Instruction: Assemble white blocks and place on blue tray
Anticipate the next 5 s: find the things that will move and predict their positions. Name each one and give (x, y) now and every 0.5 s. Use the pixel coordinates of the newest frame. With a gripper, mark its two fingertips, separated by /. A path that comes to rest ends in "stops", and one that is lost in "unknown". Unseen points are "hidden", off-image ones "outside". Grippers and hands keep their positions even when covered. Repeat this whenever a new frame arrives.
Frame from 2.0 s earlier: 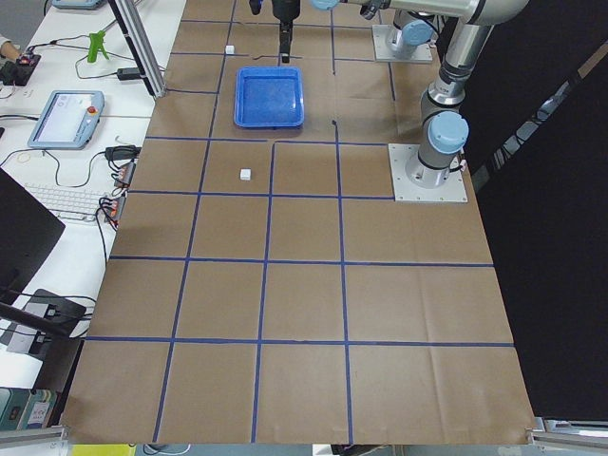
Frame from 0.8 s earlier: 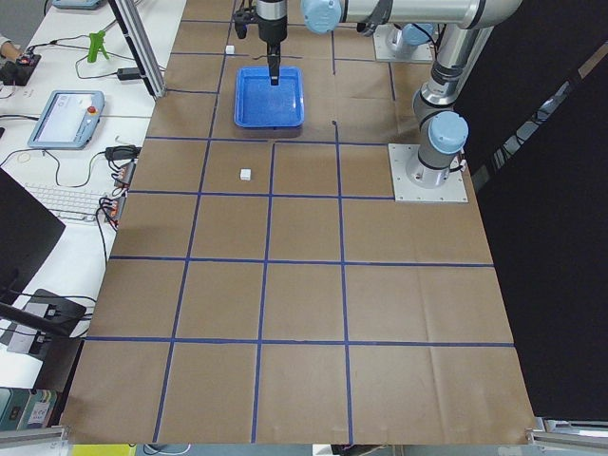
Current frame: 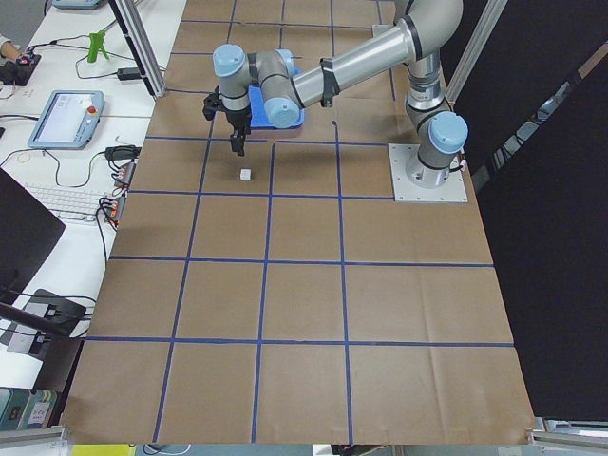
white block: (245, 175) (245, 175) (245, 170) (243, 157) (242, 143) (255, 118) (266, 101) (272, 100) stops
right gripper: (240, 156)/(236, 145) (241, 171)/(236, 162) (242, 176)/(237, 168) (243, 161)/(237, 155) (244, 145)/(237, 142) (259, 119)/(251, 116) (271, 100)/(261, 98) (278, 98)/(266, 97) (282, 90)/(263, 89) (286, 75)/(260, 76) (292, 54)/(265, 60)
left gripper: outside outside outside outside (220, 17)/(243, 16) (220, 29)/(243, 30) (220, 39)/(242, 40) (221, 44)/(242, 45) (224, 47)/(239, 47) (226, 46)/(236, 46) (224, 41)/(234, 41)

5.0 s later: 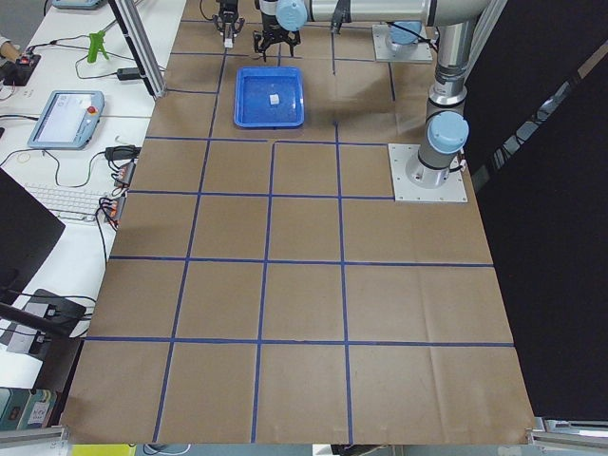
white block: (228, 43) (234, 33) (248, 41) (260, 63) (266, 81) (269, 88) (272, 92) stops
right gripper: (292, 54)/(265, 60) (294, 58)/(271, 71) (292, 59)/(275, 76) (288, 57)/(282, 74) (288, 59)/(287, 75) (289, 60)/(289, 76) (289, 59)/(290, 75) (288, 58)/(289, 74) (286, 57)/(287, 73) stops
left gripper: (224, 41)/(234, 41) (230, 31)/(239, 31) (244, 39)/(252, 39) (256, 61)/(265, 61) (262, 79)/(271, 79) (265, 86)/(275, 86) (268, 90)/(277, 90) stops

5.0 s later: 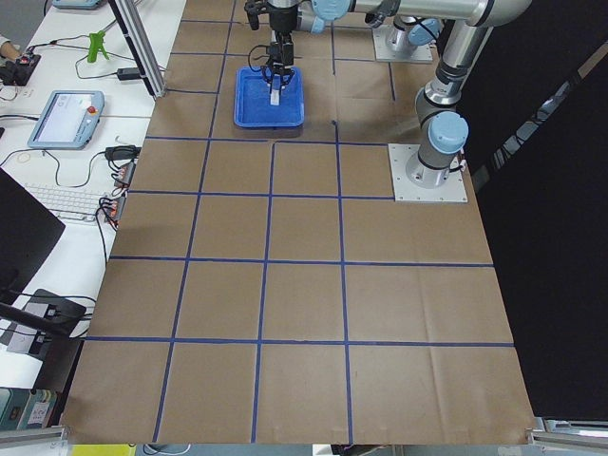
right gripper: (286, 53)/(288, 69) (286, 54)/(288, 70) (286, 57)/(288, 73) (286, 57)/(287, 74) (286, 58)/(287, 74) (286, 58)/(287, 74) (287, 58)/(289, 74) (288, 59)/(290, 74) (290, 60)/(293, 75) (293, 62)/(296, 77) (296, 64)/(299, 79)
left gripper: (270, 92)/(280, 92) (270, 92)/(280, 92) (269, 92)/(281, 92) (265, 86)/(281, 86) (260, 79)/(281, 81) (257, 75)/(281, 77) outside outside outside outside outside

